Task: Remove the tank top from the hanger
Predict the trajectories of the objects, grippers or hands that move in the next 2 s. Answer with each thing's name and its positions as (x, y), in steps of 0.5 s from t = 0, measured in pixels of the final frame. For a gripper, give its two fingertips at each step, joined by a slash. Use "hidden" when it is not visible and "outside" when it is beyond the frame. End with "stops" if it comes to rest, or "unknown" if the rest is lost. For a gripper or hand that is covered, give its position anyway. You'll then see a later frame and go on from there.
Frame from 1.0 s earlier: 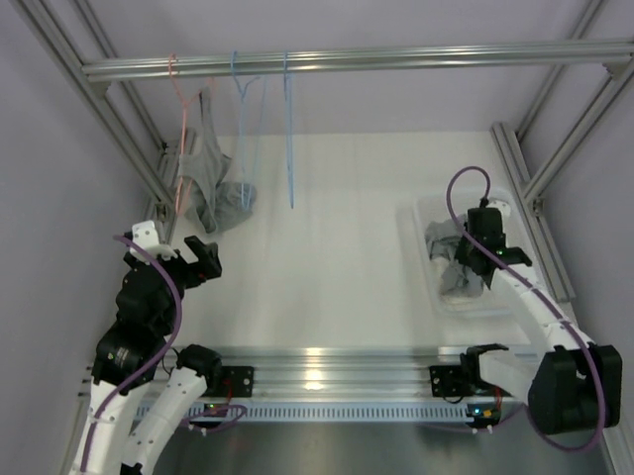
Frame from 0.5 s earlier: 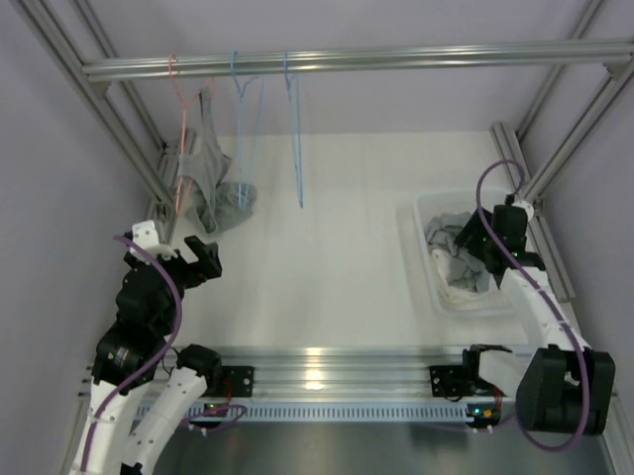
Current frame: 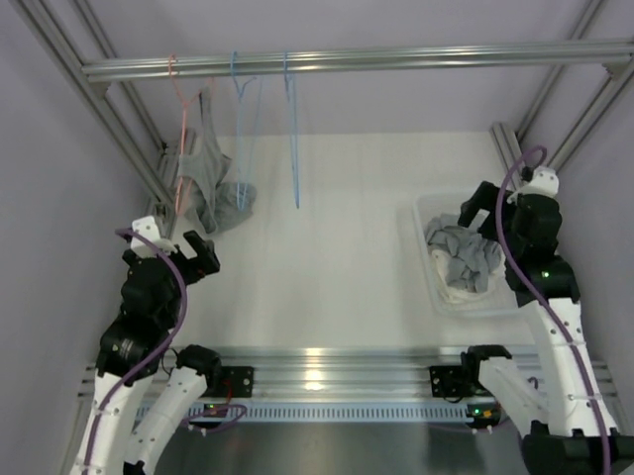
robot's left gripper: (171, 253)/(210, 241) (159, 256)/(197, 241) (155, 259)/(196, 248) (172, 264)/(211, 256) (179, 264)/(217, 256)
robot's right gripper: (464, 204)/(502, 215) (482, 227)/(531, 226) (497, 249)/(548, 249) stops

